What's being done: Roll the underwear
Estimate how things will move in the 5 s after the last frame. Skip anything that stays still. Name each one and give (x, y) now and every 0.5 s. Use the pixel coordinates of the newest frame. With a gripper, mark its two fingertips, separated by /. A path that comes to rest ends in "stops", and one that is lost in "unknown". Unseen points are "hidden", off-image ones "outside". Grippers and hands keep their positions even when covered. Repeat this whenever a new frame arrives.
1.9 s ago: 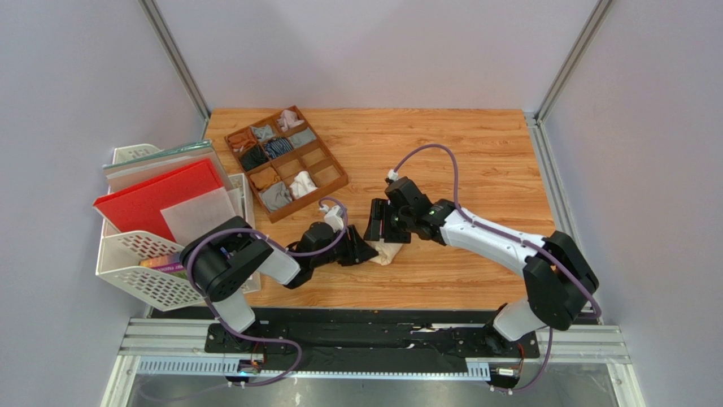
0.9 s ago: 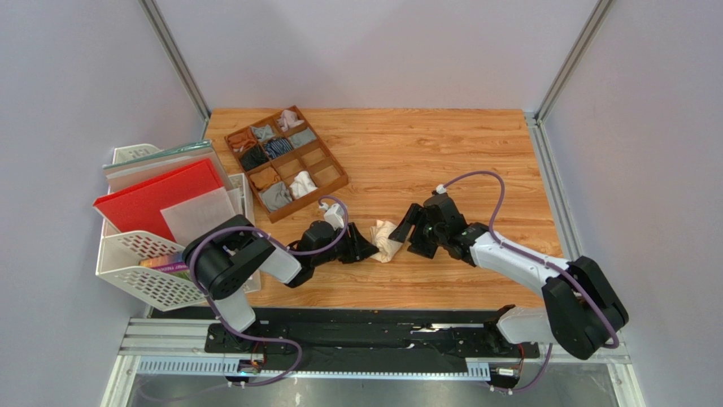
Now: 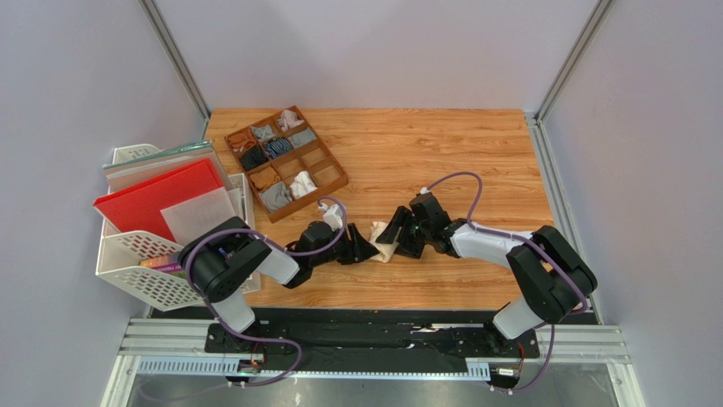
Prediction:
cream underwear: (383, 241) (381, 241) (379, 242) (377, 244) (376, 245) (358, 219) (330, 187) (319, 162) (326, 164) stops
robot's left gripper: (369, 251)/(379, 250) (359, 235)/(370, 233) (362, 241)/(374, 236) (369, 239)/(379, 235) (375, 238)/(375, 238) (351, 214)/(351, 214) (323, 182)/(323, 182) (316, 155)/(316, 155) (325, 160)/(325, 160) (321, 166)/(321, 166) (318, 171)/(318, 171)
robot's right gripper: (379, 241)/(395, 250) (384, 245)/(384, 245) (380, 246)/(381, 246) (378, 248)/(379, 248) (375, 248)/(383, 252) (394, 234)/(407, 240) (403, 236)/(417, 242) (405, 235)/(419, 241) (407, 236)/(421, 242) (408, 235)/(422, 242) (407, 219)/(420, 225)

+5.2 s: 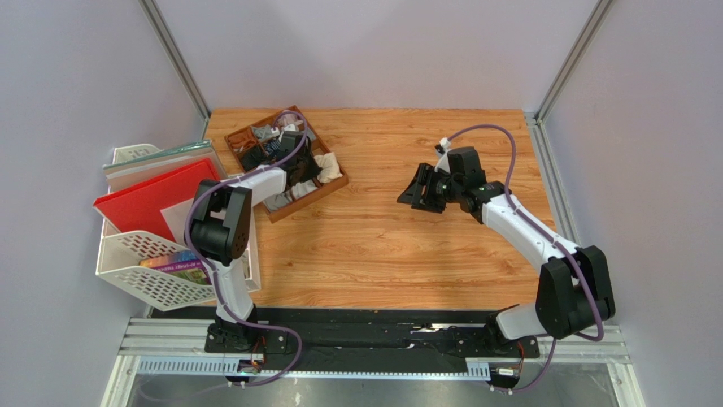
cream underwear: (327, 168) (328, 170) (327, 170) (325, 172) (325, 172) (326, 175) (327, 180) stops
robot's left gripper: (319, 171)/(319, 171) (318, 173)/(326, 170) (308, 175)/(322, 170) (334, 153)/(344, 151) (328, 162)/(337, 160) (331, 165)/(338, 163) (331, 174)/(337, 171) (326, 177)/(340, 170) (319, 172)/(335, 167) (321, 180)/(337, 175) (307, 159)/(327, 156)
robot's right gripper: (398, 201)/(411, 205) (386, 205)/(399, 208) (391, 206)/(404, 209) (393, 213)/(406, 216) (395, 216)/(409, 219) (397, 219)/(411, 222) (401, 223)/(415, 225) (404, 224)/(419, 226) (407, 225)/(422, 228) (409, 226)/(424, 229) (421, 225)/(437, 228)

